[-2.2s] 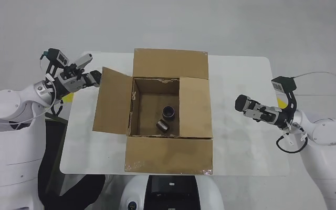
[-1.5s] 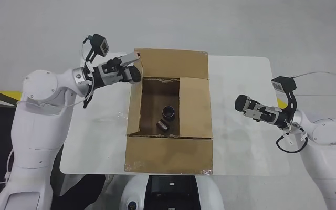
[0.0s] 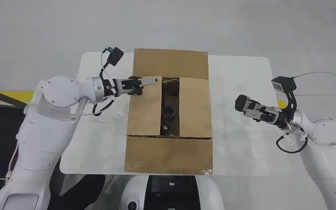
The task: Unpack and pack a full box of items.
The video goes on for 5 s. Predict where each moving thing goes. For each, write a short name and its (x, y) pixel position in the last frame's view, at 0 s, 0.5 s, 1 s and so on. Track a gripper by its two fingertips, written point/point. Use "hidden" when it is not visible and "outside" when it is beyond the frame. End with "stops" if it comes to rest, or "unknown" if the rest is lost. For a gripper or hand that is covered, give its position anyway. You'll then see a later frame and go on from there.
robot's left gripper: (141, 88)/(156, 81) (124, 61)/(131, 47) (118, 53)/(127, 36) (123, 54)/(140, 41) (130, 50)/(147, 37) (129, 51)/(146, 38) (131, 57)/(142, 40) (140, 56)/(146, 35) (144, 56)/(139, 30) (147, 64)/(136, 38) (148, 80)/(142, 60)

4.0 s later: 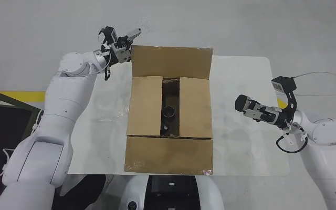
robot's left gripper: (144, 55)/(139, 30) (147, 63)/(136, 37) (148, 79)/(141, 58) (149, 84)/(150, 68) stops
robot's right gripper: (246, 113)/(234, 100) (246, 113)/(234, 100) (246, 113)/(234, 100) (246, 113)/(234, 100) (246, 113)/(234, 100) (247, 112)/(234, 100) (243, 137)/(229, 127) (230, 158)/(213, 151) (230, 167)/(203, 161) (234, 162)/(203, 151) (232, 140)/(205, 133)

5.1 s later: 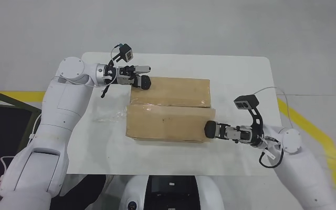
clear tape strip: (111, 117) (111, 117) (111, 117) (111, 117) (111, 117) (111, 117) (111, 117) (111, 117) (112, 114) (114, 111) (116, 107)
robot's left gripper: (149, 85)/(149, 69) (149, 85)/(149, 69) (149, 85)/(149, 69) (149, 85)/(150, 69) (149, 85)/(149, 69) (149, 85)/(150, 69) (142, 77)/(132, 60) (117, 83)/(92, 68) (116, 106)/(107, 94) (133, 110)/(130, 98) (131, 108)/(122, 96)
robot's right gripper: (228, 135)/(204, 128) (223, 116)/(201, 115) (225, 103)/(204, 108) (225, 97)/(205, 107) (221, 96)/(204, 107) stops

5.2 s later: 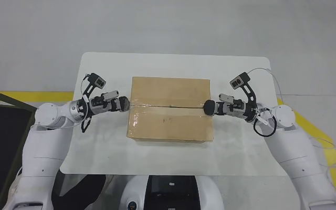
clear tape strip: (116, 104) (121, 97) (133, 97) (145, 99) (149, 96) (149, 93) (149, 96) (149, 97) (149, 97) (151, 99) (155, 101)
robot's left gripper: (130, 104)/(117, 93) (132, 94)/(115, 85) (146, 96)/(134, 89) (161, 97)/(153, 91) (166, 87)/(152, 80) (159, 66)/(133, 55) (134, 63)/(106, 49) (117, 83)/(90, 70) (113, 91)/(84, 80) (113, 91)/(84, 80) (109, 87)/(79, 76)
robot's right gripper: (221, 96)/(204, 107) (221, 96)/(204, 107) (221, 96)/(204, 107) (221, 96)/(204, 107) (221, 96)/(204, 107) (221, 96)/(204, 107) (221, 96)/(204, 107) (221, 96)/(204, 107) (221, 96)/(204, 107) (223, 93)/(202, 105) (192, 92)/(173, 107)

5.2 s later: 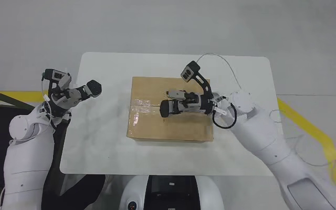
clear tape strip: (156, 102) (159, 103) (162, 103) (163, 103) (164, 103) (166, 103) stops
robot's left gripper: (101, 86)/(69, 75) (95, 85)/(61, 74) stops
robot's right gripper: (170, 92)/(158, 108) (135, 92)/(137, 108) (119, 86)/(129, 105) (127, 89)/(137, 108) (139, 91)/(148, 109) (160, 89)/(164, 108) (183, 86)/(184, 105) (177, 92)/(175, 105) (141, 90)/(148, 102) (136, 82)/(147, 99) (159, 85)/(163, 104)

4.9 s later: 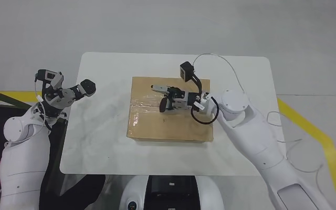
robot's right gripper: (153, 85)/(158, 105) (182, 82)/(182, 102) (203, 83)/(199, 102) (204, 84)/(199, 100) (177, 106)/(185, 105) (171, 97)/(177, 102) (203, 82)/(205, 91) (215, 82)/(214, 85) (215, 82)/(216, 87) (209, 87)/(213, 90) (204, 87)/(208, 90)

